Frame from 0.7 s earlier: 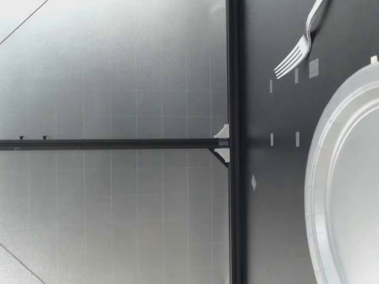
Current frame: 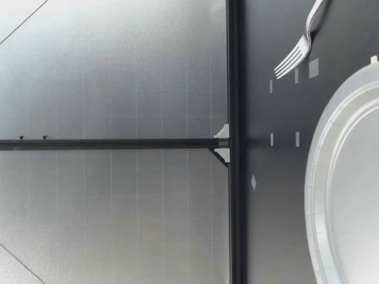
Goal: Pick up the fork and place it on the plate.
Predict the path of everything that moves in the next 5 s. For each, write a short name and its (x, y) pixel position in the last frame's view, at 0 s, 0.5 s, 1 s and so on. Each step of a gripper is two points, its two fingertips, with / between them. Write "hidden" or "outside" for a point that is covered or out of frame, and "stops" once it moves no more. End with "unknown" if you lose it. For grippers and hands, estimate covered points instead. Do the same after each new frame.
silver fork: (307, 34) (307, 34) (307, 34) (307, 34) (307, 34) (307, 34) (307, 35) (285, 48) (122, 120) (23, 210) (21, 243)
right gripper: outside outside outside outside (318, 27)/(309, 8) (317, 23)/(311, 10) (317, 22)/(314, 15) (293, 40)/(290, 35) outside outside outside
left gripper: outside outside outside outside outside outside outside outside outside (7, 227)/(40, 212) (8, 236)/(38, 220)

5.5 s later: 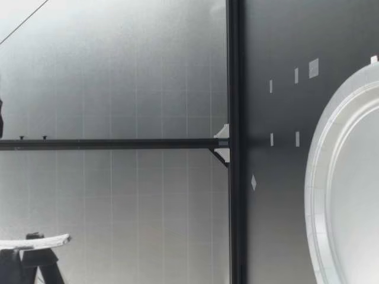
silver fork: (21, 244) (19, 243) (50, 253) (74, 260) hidden hidden hidden hidden hidden hidden (367, 283)
right gripper: outside outside outside (18, 181)/(54, 172) (33, 166)/(68, 159) (48, 151)/(82, 145) (61, 150)/(92, 144) (67, 151)/(98, 145) (66, 151)/(98, 145) stops
left gripper: (8, 250)/(34, 234) (18, 243)/(28, 235) (61, 260)/(69, 251) (96, 274)/(102, 263) outside outside outside outside outside outside outside

